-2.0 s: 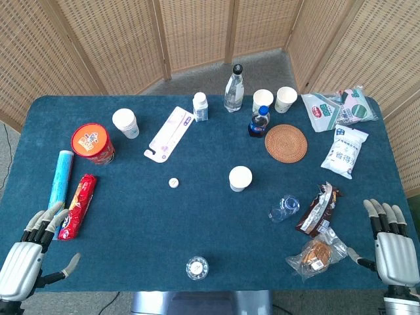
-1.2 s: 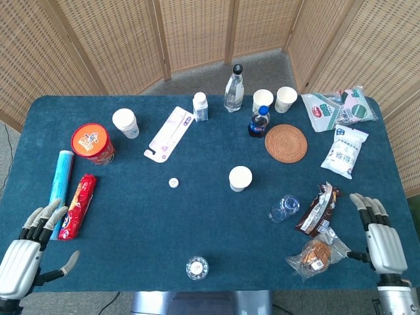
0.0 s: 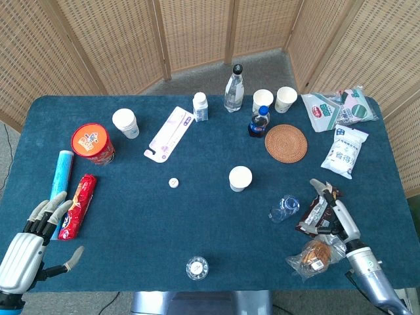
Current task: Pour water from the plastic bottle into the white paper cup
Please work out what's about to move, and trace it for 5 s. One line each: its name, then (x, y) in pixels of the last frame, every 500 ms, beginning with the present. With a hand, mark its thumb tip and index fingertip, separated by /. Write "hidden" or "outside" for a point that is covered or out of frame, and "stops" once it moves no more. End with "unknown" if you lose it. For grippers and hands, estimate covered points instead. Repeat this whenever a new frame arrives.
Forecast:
clear uncapped plastic bottle: (284, 209) (284, 209) (284, 209) (284, 209) (285, 211) (285, 211) (285, 205) (281, 198) (279, 183) (277, 176) (270, 173)
left robot hand: (83, 247)/(72, 201) (79, 246)/(67, 201) (75, 245)/(64, 201) (73, 245)/(60, 200) (72, 244)/(59, 200) (73, 244)/(60, 199) (74, 244)/(62, 199) (75, 244)/(64, 199) stops
right robot hand: (299, 223)/(311, 180) (286, 224)/(294, 184) (278, 222)/(285, 183) (277, 219)/(278, 192) (277, 215)/(277, 200) (276, 210)/(278, 200) (274, 205)/(278, 195) (268, 199)/(272, 188) (266, 188)/(269, 175) (266, 182)/(268, 165) (260, 180)/(260, 162)

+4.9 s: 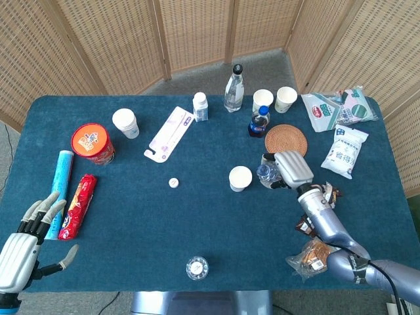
clear uncapped plastic bottle: (271, 173) (268, 173) (266, 171) (268, 168) (271, 167) stops
left robot hand: (77, 245)/(66, 201) (76, 246)/(64, 202) (74, 246)/(61, 203) (72, 247)/(59, 203) (70, 247)/(56, 203) (68, 248)/(54, 204) stops
right robot hand: (261, 180)/(262, 162) (257, 180)/(255, 161) (254, 179)/(249, 160) stops

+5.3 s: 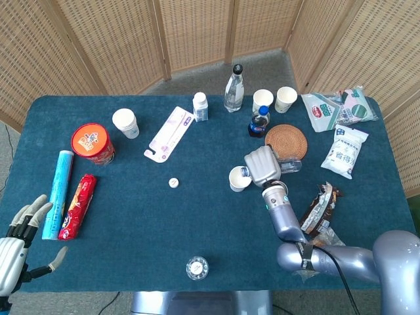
clear uncapped plastic bottle: (273, 168) (278, 165) (275, 164) (274, 164) (275, 166) (275, 167) (276, 169) (277, 171) (280, 173) stops
right robot hand: (255, 178)/(250, 159) (260, 174)/(256, 156) (263, 171)/(262, 150) (261, 164)/(265, 148) (261, 163)/(267, 150) (263, 164)/(269, 152) (264, 167)/(270, 154) (265, 169)/(269, 152) (267, 169)/(275, 142) (269, 167)/(282, 131) (270, 163)/(285, 125)

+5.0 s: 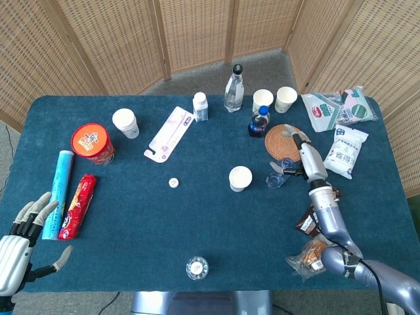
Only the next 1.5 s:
right robot hand: (270, 163)/(285, 125) (278, 165)/(290, 123) (314, 179)/(320, 147) (352, 205)/(356, 181)

